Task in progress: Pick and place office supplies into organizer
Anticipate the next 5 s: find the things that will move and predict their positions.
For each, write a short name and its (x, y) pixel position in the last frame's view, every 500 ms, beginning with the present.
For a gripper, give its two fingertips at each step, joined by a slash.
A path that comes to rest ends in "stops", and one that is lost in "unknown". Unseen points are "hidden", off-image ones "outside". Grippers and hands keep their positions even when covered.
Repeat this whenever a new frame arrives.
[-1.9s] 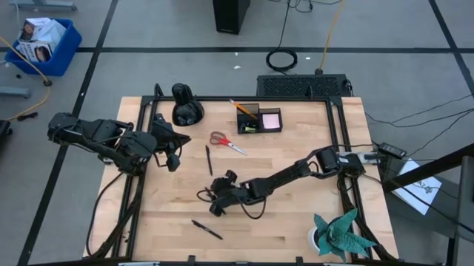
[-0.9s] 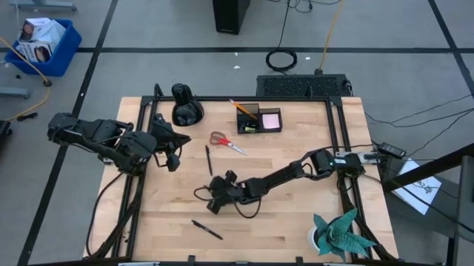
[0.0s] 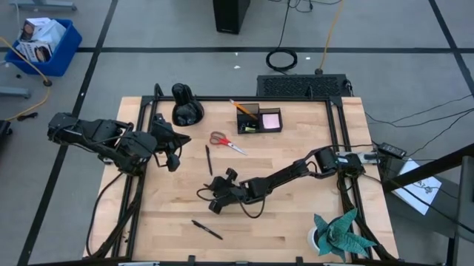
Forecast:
black pen: (218, 194) (217, 187) (224, 160) (220, 143) (220, 137) (220, 133) (220, 136) (220, 137) (220, 137) (221, 138) (220, 130)
robot's left gripper: (191, 137)/(191, 139) (189, 136)/(190, 138) (178, 119)/(178, 120) (187, 115)/(185, 118) (201, 121)/(200, 124) (212, 124)/(212, 127) (216, 123)/(216, 127) (216, 123)/(216, 127) (216, 124)/(216, 126) (215, 124)/(215, 125) (213, 115)/(213, 116)
robot's right gripper: (210, 187)/(210, 186) (209, 181)/(209, 180) (218, 155)/(218, 154) (216, 137)/(216, 136) (216, 127)/(216, 126) (216, 126)/(216, 125) (215, 128)/(216, 127) (215, 133)/(215, 132) (215, 133)/(215, 132) (214, 134)/(215, 132) (222, 155)/(226, 148)

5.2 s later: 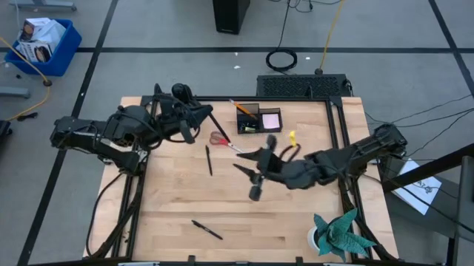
black pen: (219, 126) (235, 116) (249, 108) (250, 110) (251, 111) stops
robot's left gripper: (212, 106)/(213, 107) (228, 94)/(229, 95) (245, 87)/(246, 88) (247, 85)/(248, 85) (251, 91)/(253, 92) (252, 92)/(255, 93) (253, 84)/(256, 86) (233, 95)/(234, 98) (210, 129)/(211, 133) (198, 184)/(198, 189) (198, 214)/(197, 218)
robot's right gripper: (233, 162)/(236, 154) (257, 152)/(261, 145) (277, 145)/(280, 137) (292, 121)/(297, 115) (298, 115)/(304, 109) (301, 114)/(307, 108) (298, 117)/(304, 112) (262, 165)/(264, 159) (247, 166)/(249, 161) (248, 168)/(250, 163) (250, 173)/(252, 168)

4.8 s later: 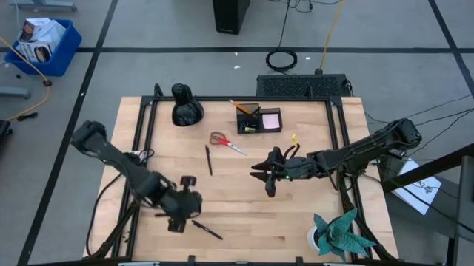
black pen: (207, 230) (207, 230) (207, 230) (207, 230) (208, 230) (209, 229) (215, 220) (217, 210) (220, 200) (230, 188) (251, 176)
robot's left gripper: (198, 206)/(197, 210) (196, 218)/(195, 222) (199, 225)/(198, 229) (196, 223)/(194, 231) (197, 220)/(194, 228) (197, 223)/(196, 227) (200, 220)/(199, 222) (198, 215)/(198, 217) (204, 204)/(203, 206) (218, 192)/(219, 194) (241, 185)/(242, 186)
robot's right gripper: (250, 173)/(252, 168) (251, 175)/(252, 170) (251, 176)/(253, 171) (251, 177)/(253, 172) (252, 177)/(253, 172) (253, 178)/(255, 173) (253, 177)/(254, 173) (253, 178)/(254, 173) (254, 180)/(255, 175) (253, 176)/(254, 171) (259, 155)/(261, 152)

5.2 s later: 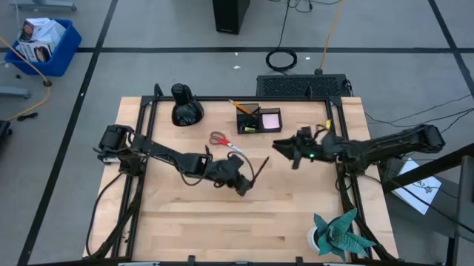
black pen: (260, 171) (265, 169) (270, 167) (270, 163) (270, 159) (270, 160) (271, 159) (272, 156) (273, 152) (277, 146) (276, 135)
robot's left gripper: (251, 183)/(252, 184) (264, 176)/(265, 176) (263, 178)/(264, 178) (266, 172)/(266, 171) (267, 169)/(267, 167) (267, 170)/(268, 169) (267, 170)/(268, 168) (268, 169)/(268, 167) (269, 163)/(269, 160) (268, 160)/(269, 157) (250, 134)/(252, 137)
robot's right gripper: (272, 145)/(272, 142) (280, 150)/(281, 144) (285, 159)/(286, 149) (283, 164)/(284, 153) (275, 169)/(275, 159) (269, 166)/(269, 158) (267, 165)/(267, 159) (266, 161)/(266, 160) (267, 155)/(267, 153) (275, 144)/(275, 142) (274, 138)/(274, 137)

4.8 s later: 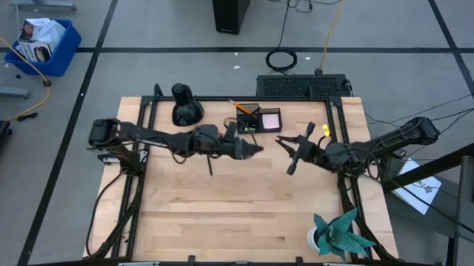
black pen: (280, 140) (270, 128) (259, 112) (256, 110) (252, 108) (250, 109) (245, 112) stops
robot's left gripper: (263, 150)/(264, 150) (214, 115)/(217, 117) (198, 107)/(201, 110) (199, 108)/(201, 111) (199, 109)/(201, 111) (200, 112)/(202, 114) (200, 112)/(202, 114) (201, 123)/(203, 126) (203, 147)/(207, 149) (207, 162)/(212, 162) (209, 166)/(214, 165)
robot's right gripper: (276, 139)/(277, 137) (267, 126)/(268, 125) (255, 106)/(256, 105) (247, 96)/(248, 95) (246, 95)/(248, 94) (248, 95)/(250, 94) (246, 94)/(249, 92) (235, 119)/(236, 116) (244, 135)/(245, 132) (262, 130)/(263, 127) (272, 135)/(272, 131)

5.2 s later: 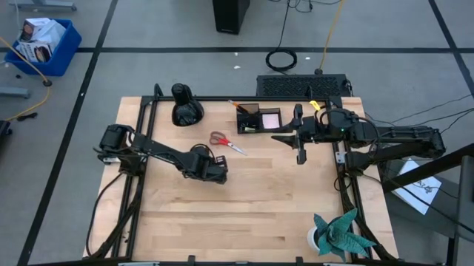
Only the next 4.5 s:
black pen: (209, 160) (209, 160) (209, 160) (212, 161) (218, 163) (230, 162) (243, 160) (249, 160) stops
robot's left gripper: (207, 165)/(212, 163) (205, 164)/(210, 162) (208, 168)/(213, 167) (211, 168)/(213, 168) (218, 170)/(218, 170) (229, 172)/(229, 171) (246, 168)/(247, 168) (252, 167)/(252, 167) stops
robot's right gripper: (272, 136)/(271, 131) (272, 137)/(272, 133) (272, 137)/(272, 133) (272, 137)/(272, 133) (272, 137)/(272, 133) (270, 142)/(270, 139) (269, 146)/(269, 145) (260, 147)/(261, 147) (255, 146)/(256, 147) (252, 145)/(253, 146)

